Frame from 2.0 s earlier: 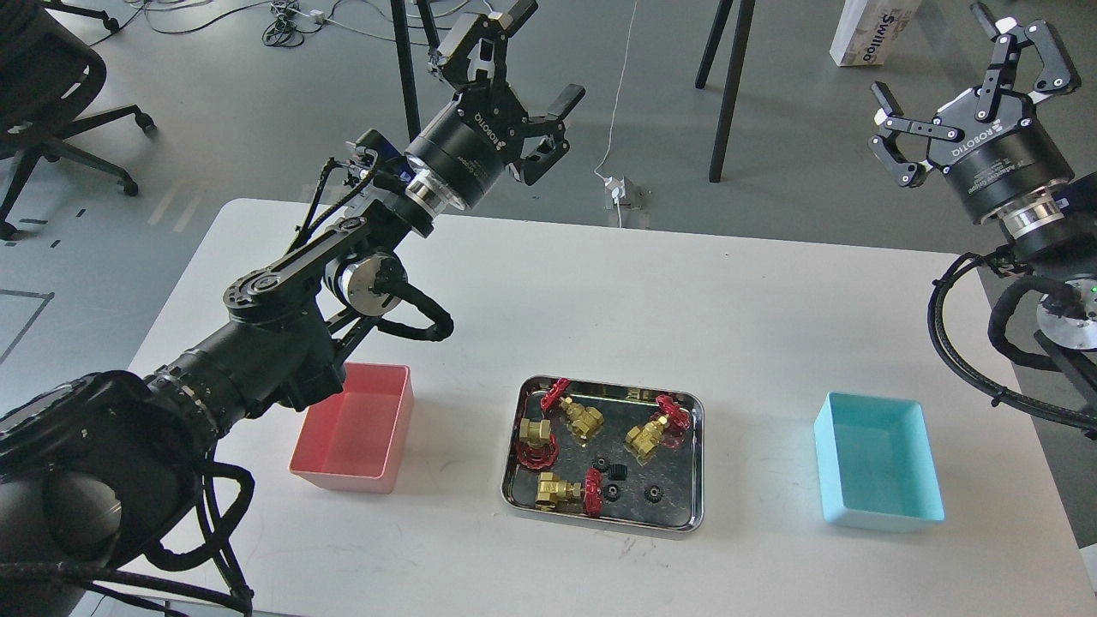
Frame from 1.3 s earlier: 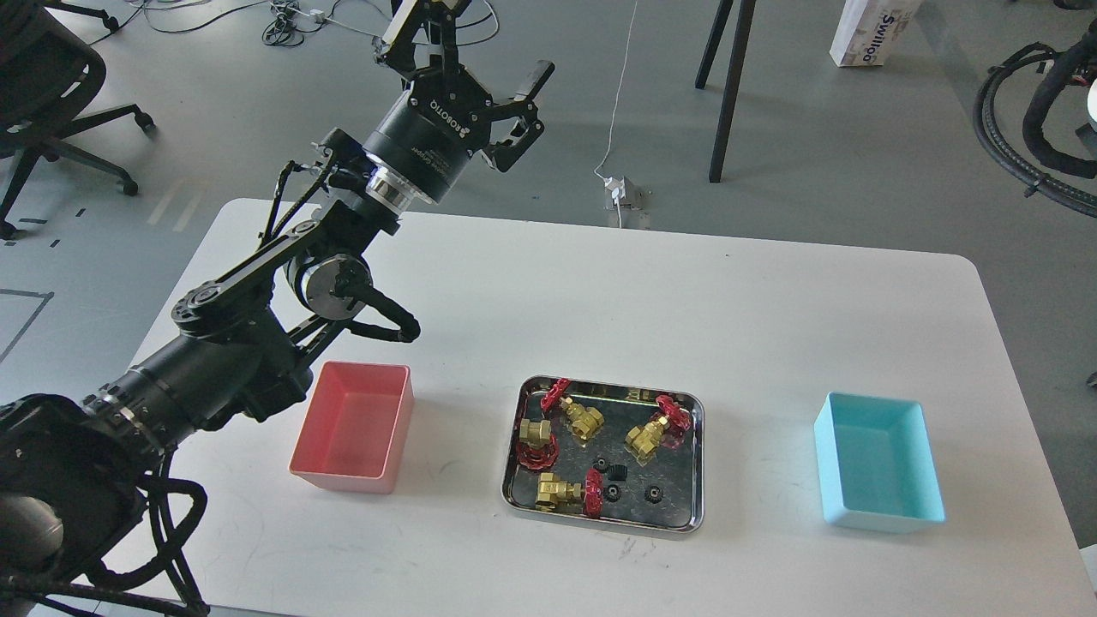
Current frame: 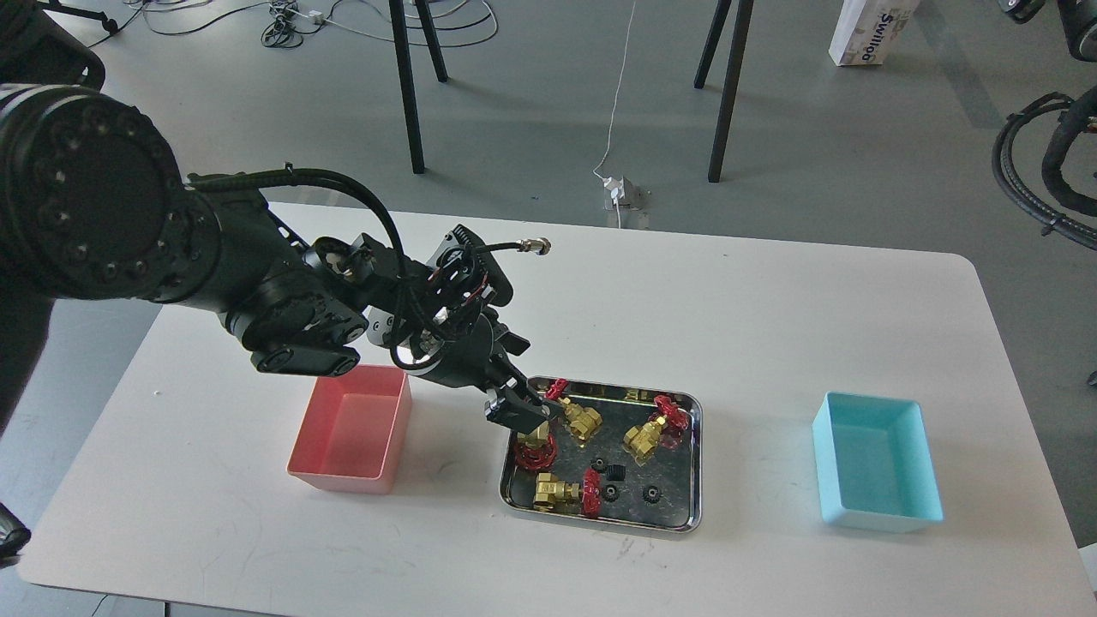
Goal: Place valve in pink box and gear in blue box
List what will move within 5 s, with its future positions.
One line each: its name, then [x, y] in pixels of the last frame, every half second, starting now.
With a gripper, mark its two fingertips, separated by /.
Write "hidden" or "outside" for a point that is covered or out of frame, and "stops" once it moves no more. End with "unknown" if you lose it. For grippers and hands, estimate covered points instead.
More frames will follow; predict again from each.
brass valve with red handwheel: [537, 444] [537, 444] [537, 444] [537, 444] [540, 441] [551, 438] [564, 437] [540, 371] [413, 324] [357, 352] [347, 386]
robot's left gripper: [536, 414]/[505, 358] [525, 453]/[494, 400] [519, 448]/[497, 414] [523, 452]/[507, 427] [523, 446]/[513, 431] [530, 442]/[523, 432] [547, 439]/[542, 430] [530, 376]/[523, 368] [375, 317]/[367, 310] [348, 375]/[340, 369] [326, 398]/[317, 392]

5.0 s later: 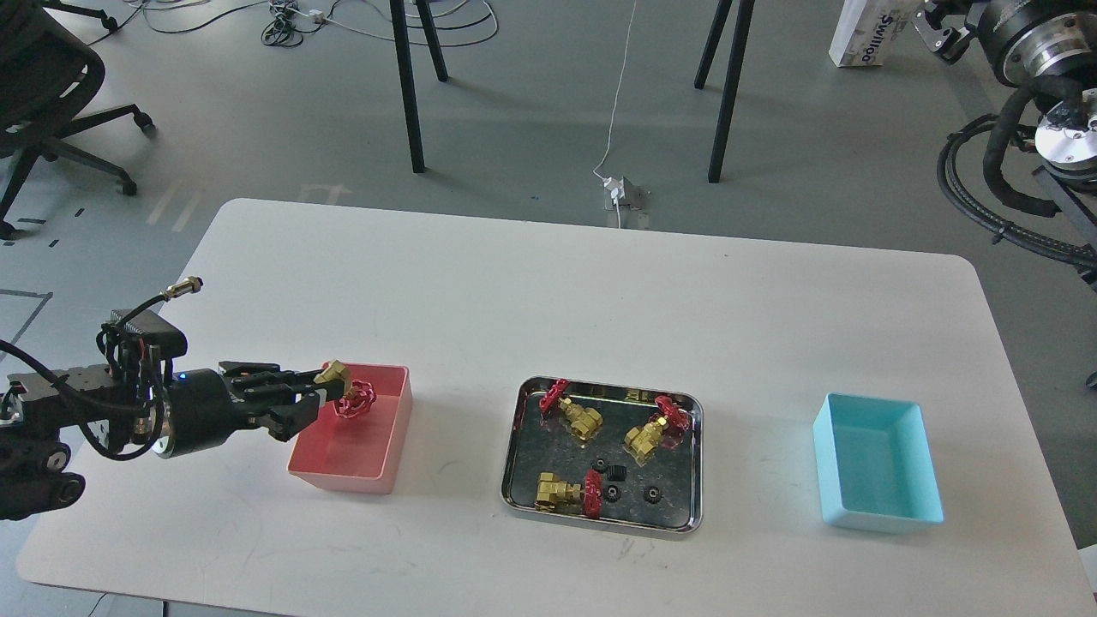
brass valve with red handwheel: [346, 389] [362, 406] [367, 412] stops
robot's left gripper: [328, 400]/[320, 395] [346, 424]/[338, 419] [350, 425]/[334, 413] [358, 423]/[326, 400] [413, 193]/[394, 224] [503, 22]/[575, 119] [608, 87]/[666, 164] [621, 107]/[675, 181] stops
robot's right gripper: outside outside outside outside/[932, 2] outside/[838, 23] [666, 372]/[719, 377] [685, 517]/[728, 468] [644, 490]/[667, 457] [635, 502]/[657, 472] [643, 505]/[663, 478] [638, 504]/[655, 480]

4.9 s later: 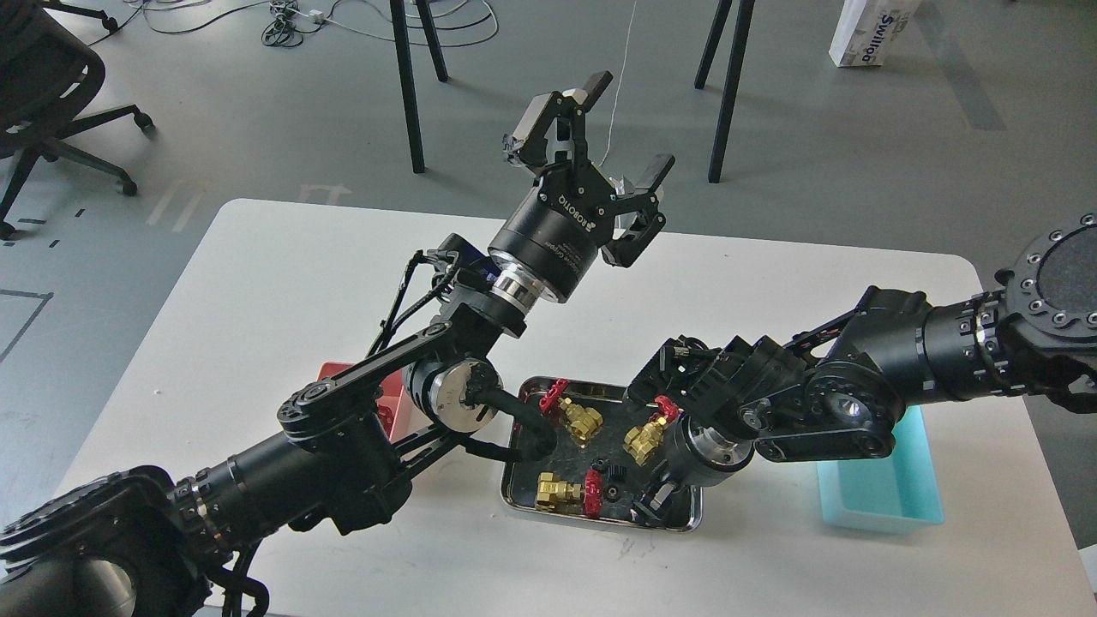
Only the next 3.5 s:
robot's left gripper: [619, 109]/[674, 184] [619, 110]/[673, 185] [618, 110]/[673, 185] [618, 110]/[672, 185] [618, 108]/[671, 183] [618, 107]/[672, 182] [560, 43]/[610, 124] unknown
robot's right gripper: [640, 503]/[658, 479] [635, 503]/[648, 485] [649, 492]/[655, 484] [697, 359]/[707, 355] [905, 376]/[916, 376] [870, 398]/[934, 408] [877, 64]/[880, 139] unknown

